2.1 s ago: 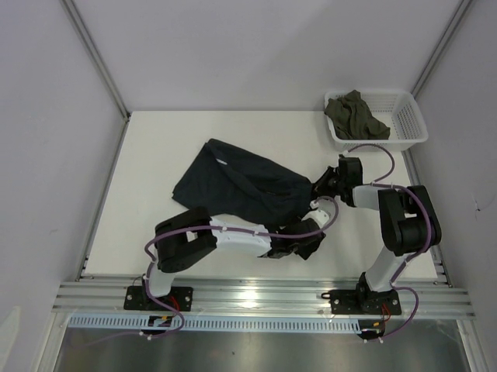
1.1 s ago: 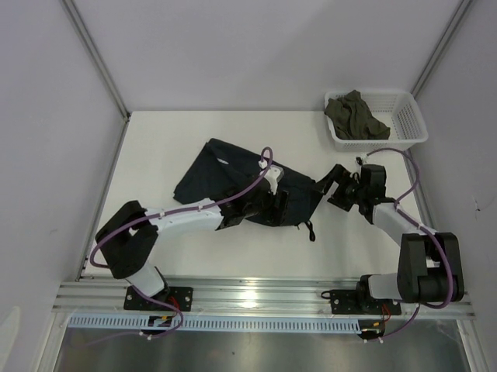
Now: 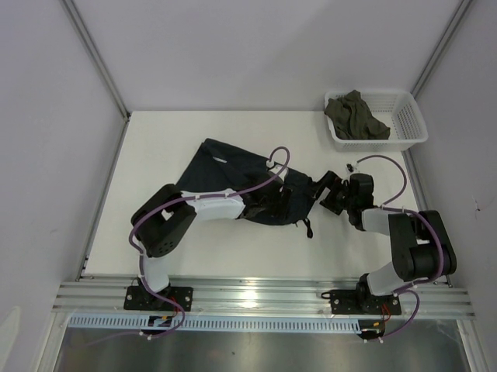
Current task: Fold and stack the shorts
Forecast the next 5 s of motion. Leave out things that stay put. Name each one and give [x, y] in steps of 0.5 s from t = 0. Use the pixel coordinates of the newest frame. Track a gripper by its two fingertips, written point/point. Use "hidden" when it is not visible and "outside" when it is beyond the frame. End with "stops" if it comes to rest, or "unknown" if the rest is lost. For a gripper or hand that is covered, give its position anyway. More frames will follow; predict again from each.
dark navy shorts: [239, 185] [239, 185] [239, 185] [238, 184] [237, 183] [240, 183] [252, 191] [255, 198] [254, 198] [252, 196] [257, 195]
robot's left gripper: [265, 204]/[284, 212] [268, 195]/[288, 203] [270, 187]/[290, 193] [266, 194]/[285, 200] [266, 194]/[285, 199] [263, 196]/[283, 202] [243, 176]/[265, 179] [216, 165]/[238, 162] [224, 151]/[243, 147] [237, 154]/[244, 152] [234, 146]/[235, 146]
robot's right gripper: [305, 190]/[320, 201] [307, 186]/[323, 195] [302, 182]/[315, 190] [295, 189]/[308, 196] [294, 198]/[302, 203] [299, 205]/[299, 205] [315, 218]/[315, 218] [320, 232]/[320, 232] [318, 229]/[318, 229] [316, 228]/[316, 228] [320, 230]/[320, 230]

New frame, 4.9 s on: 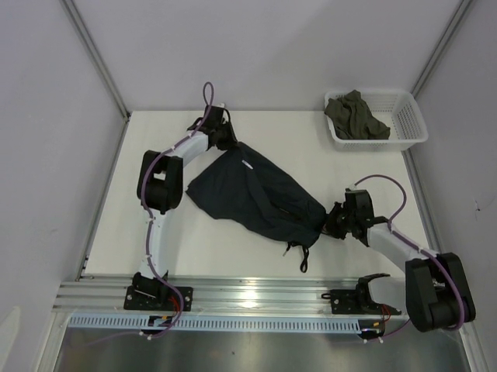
dark navy shorts: [253, 195] [263, 194] [263, 193] [265, 193] [266, 192] [267, 192] [267, 192] [268, 192] [270, 190] [272, 190] [275, 192]
robot's left gripper: [237, 147]/[239, 147] [226, 150]/[237, 146] [253, 158]/[273, 158] [265, 176]/[283, 174] [277, 183]/[293, 179] [272, 187]/[288, 180] [275, 187]/[284, 183] [281, 184]/[281, 184] [293, 170]/[293, 170] [294, 179]/[298, 177] [277, 162]/[300, 157]
robot's right gripper: [317, 229]/[317, 229] [325, 230]/[325, 230] [323, 227]/[323, 227] [324, 226]/[324, 226] [324, 226]/[324, 226] [324, 226]/[324, 226] [324, 226]/[324, 226] [324, 226]/[324, 226] [323, 226]/[323, 226] [323, 226]/[323, 226] [334, 226]/[334, 226]

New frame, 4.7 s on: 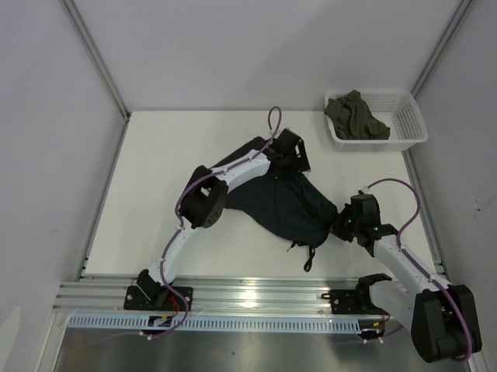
dark navy shorts: [273, 192] [278, 192] [282, 191] [279, 189] [278, 196] [275, 198] [267, 198] [261, 199] [256, 199] [251, 198] [250, 197]
robot's left gripper: [289, 176]/[308, 170] [255, 160]/[279, 156] [252, 201]/[274, 200] [255, 204]/[278, 201] [262, 217]/[285, 211] [250, 203]/[271, 196] [205, 221]/[224, 210] [212, 214]/[230, 204] [216, 214]/[233, 205] [210, 225]/[226, 216] [199, 221]/[217, 212]
robot's right gripper: [327, 227]/[327, 227] [336, 221]/[336, 221] [337, 202]/[337, 202] [336, 191]/[336, 191] [332, 184]/[332, 184] [328, 170]/[328, 170] [308, 166]/[308, 166] [275, 169]/[275, 169] [253, 177]/[253, 177] [239, 172]/[243, 175] [222, 173]/[242, 181]

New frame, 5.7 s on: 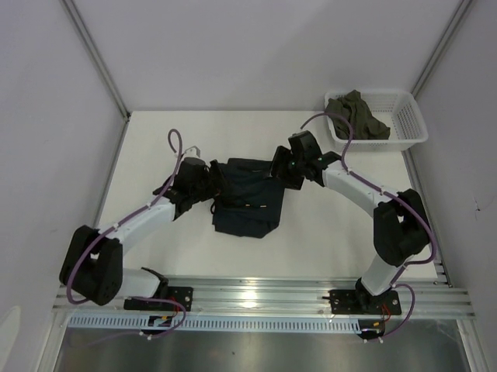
dark navy shorts: [248, 197] [248, 196] [248, 197] [248, 198] [247, 198] [248, 198] [248, 198] [248, 197] [248, 197] [228, 184] [199, 168]
robot's left gripper: [208, 193]/[229, 184] [219, 190]/[223, 189] [221, 195]/[221, 195] [219, 197]/[219, 197] [208, 200]/[218, 194] [193, 201]/[213, 191] [222, 214]/[243, 207] [242, 195]/[265, 190] [237, 202]/[261, 202] [214, 188]/[237, 185] [187, 175]/[209, 170]
robot's right gripper: [265, 178]/[280, 185] [265, 179]/[277, 185] [268, 190]/[275, 193] [269, 206]/[273, 208] [268, 190]/[279, 194] [280, 185]/[291, 190] [286, 185]/[297, 190] [299, 183]/[309, 190] [308, 185]/[318, 192] stops

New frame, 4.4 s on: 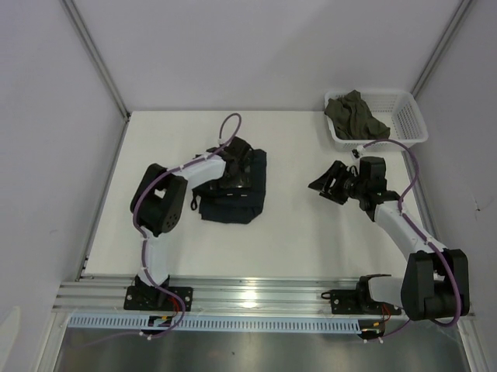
dark navy shorts: [231, 185] [201, 171] [182, 151] [163, 146] [158, 145] [158, 145] [158, 145] [157, 143] [155, 135] stops
robot's left gripper: [220, 190]/[243, 188] [190, 177]/[212, 172] [170, 156]/[191, 150] [138, 145]/[159, 139] [141, 141]/[163, 132] [155, 158]/[179, 155] [155, 168]/[177, 166] [163, 172]/[172, 170] [171, 156]/[178, 154] [161, 156]/[181, 148] [168, 160]/[192, 151]
robot's right gripper: [310, 185]/[320, 192] [307, 185]/[316, 192] [301, 178]/[311, 184] [286, 179]/[297, 184] [276, 184]/[288, 189] [278, 188]/[289, 192] [280, 190]/[291, 194] [280, 190]/[291, 194] [280, 190]/[292, 194] [285, 187]/[298, 192] [312, 171]/[328, 174]

